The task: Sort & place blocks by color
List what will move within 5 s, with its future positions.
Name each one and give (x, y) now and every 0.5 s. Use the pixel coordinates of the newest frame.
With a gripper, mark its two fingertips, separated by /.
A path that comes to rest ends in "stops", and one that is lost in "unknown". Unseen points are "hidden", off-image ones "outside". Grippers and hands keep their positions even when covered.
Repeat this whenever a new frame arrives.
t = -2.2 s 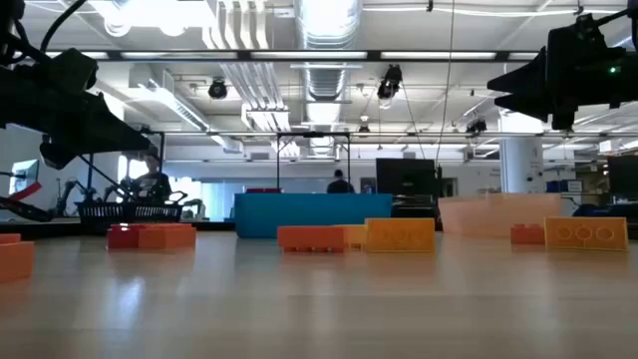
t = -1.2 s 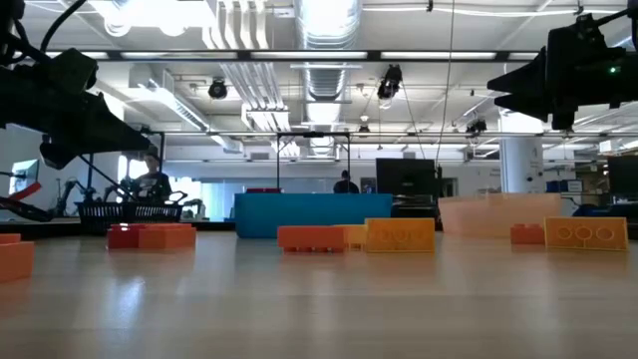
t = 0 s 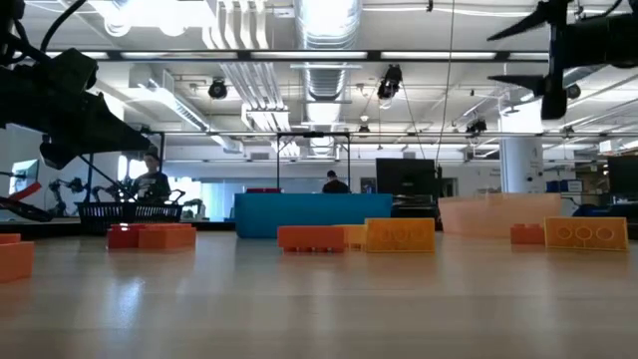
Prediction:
orange building block: (166, 236) (166, 236) (166, 236) (166, 236) (166, 236) (166, 236) (166, 236) (166, 236) (166, 236) (178, 218) (198, 187)
robot's left gripper: (148, 150)/(148, 149) (157, 128)/(157, 127) (168, 47)/(168, 47) (189, 4)/(189, 4) (279, 12)/(279, 12) (198, 197)/(198, 197) (170, 174)/(170, 174) (164, 207)/(175, 207) (153, 222)/(183, 224) (154, 234)/(181, 237) (171, 220)/(190, 220)
robot's right gripper: (476, 56)/(481, 89) (451, 29)/(460, 57) (451, 37)/(464, 62) (451, 36)/(463, 60) (452, 34)/(465, 57) stops

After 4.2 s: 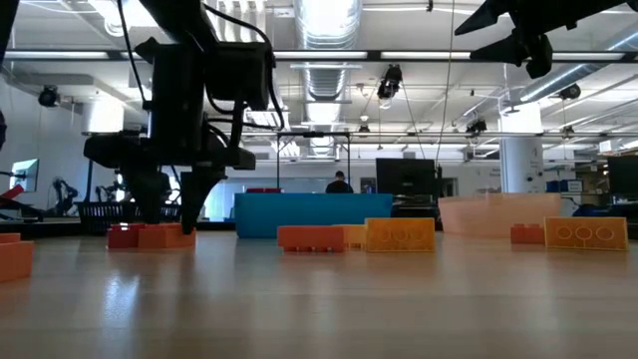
orange building block: (166, 236) (186, 205) (205, 175) (270, 112) hidden hidden hidden hidden hidden hidden hidden
robot's left gripper: (152, 229)/(182, 232) (158, 235)/(177, 237) (203, 168)/(218, 165) (270, 128)/(276, 124) (277, 202)/(279, 203) (278, 211)/(282, 213) (282, 177)/(289, 177) (327, 72)/(336, 57) (304, 59)/(311, 35) stops
robot's right gripper: (454, 34)/(468, 54) (454, 34)/(468, 54) (454, 34)/(468, 54) (456, 24)/(469, 46) (459, 4)/(470, 27) (458, 4)/(470, 28) (454, 8)/(466, 32) (429, 18)/(439, 47) (488, 95)/(517, 116) (585, 169)/(619, 172) (580, 211)/(605, 207)

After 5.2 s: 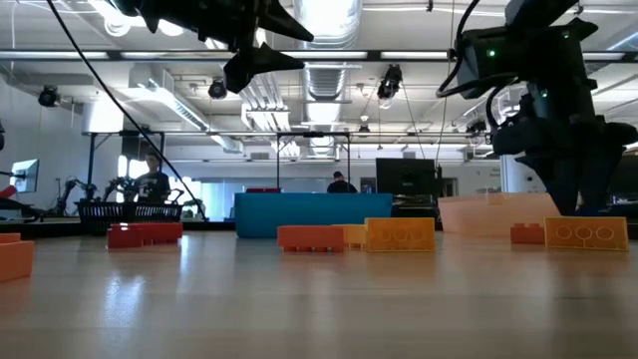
yellow building block: hidden (582, 232) (580, 222) (503, 163) (411, 151) (368, 173) hidden hidden hidden hidden hidden
robot's left gripper: (303, 65)/(310, 41) (302, 66)/(310, 43) (302, 64)/(311, 42) (307, 52)/(314, 26) outside outside outside outside (257, 4)/outside (173, 160)/(194, 145) (160, 192)/(171, 192)
robot's right gripper: (578, 216)/(602, 213) (577, 233)/(600, 229) (586, 234)/(593, 233) (503, 155)/(511, 159) (379, 127)/(387, 132) (343, 187)/(350, 190) (328, 218)/(336, 220) (326, 210)/(342, 213) (344, 123)/(358, 129) (370, 29)/(381, 39) (370, 24)/(381, 34)

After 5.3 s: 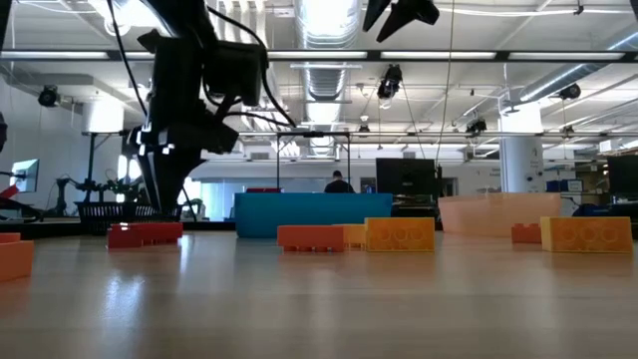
long red building block: (155, 233) (155, 233) (156, 233) (172, 214) (238, 82) hidden hidden hidden hidden hidden hidden
robot's left gripper: (154, 207)/(164, 210) (144, 222)/(153, 227) (152, 229)/(161, 232) (161, 223)/(168, 225) (252, 88)/(259, 76) outside outside outside outside outside outside
robot's right gripper: (366, 33)/(378, 42) (366, 33)/(377, 43) (365, 33)/(377, 43) (365, 33)/(377, 42) outside/(345, 11) outside outside outside outside outside outside

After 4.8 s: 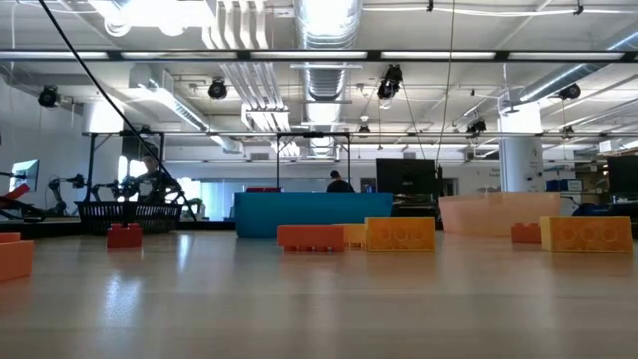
long red building block: hidden hidden (331, 46) hidden hidden (344, 194) (342, 191) hidden hidden hidden hidden
robot's left gripper: outside outside outside outside outside (238, 29)/outside (229, 57)/(249, 25) (180, 131)/(204, 114) (128, 211)/(139, 220) (99, 235)/(106, 247) (106, 240)/(110, 245)
robot's right gripper: outside outside (335, 54)/(338, 61) (354, 200)/(358, 200) (355, 218)/(359, 217) (350, 202)/(354, 201) (346, 201)/(352, 201) (346, 160)/(355, 163) (345, 84)/(355, 93) (347, 73)/(358, 83) (347, 77)/(358, 87)

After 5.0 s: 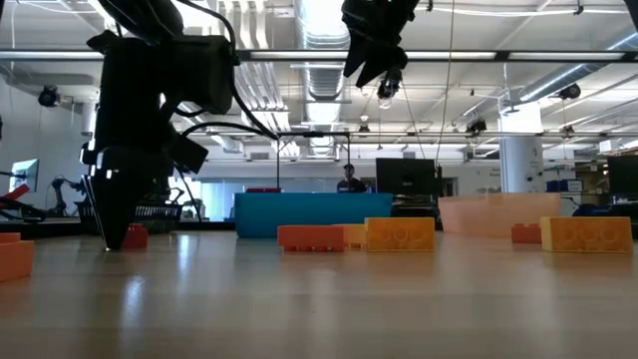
small red building block: (131, 236) (179, 150) (228, 64) hidden hidden hidden hidden hidden (325, 11) (377, 78) (434, 195)
robot's left gripper: (106, 240)/(110, 245) (126, 217)/(132, 218) (216, 106)/(225, 92) outside outside outside outside outside outside (223, 71)/(240, 37) (201, 105)/(220, 82)
robot's right gripper: (347, 77)/(358, 87) (348, 67)/(358, 77) (328, 6)/(334, 22) outside outside outside outside outside (317, 10)/(317, 16) (367, 84)/(371, 95) (420, 217)/(433, 221)

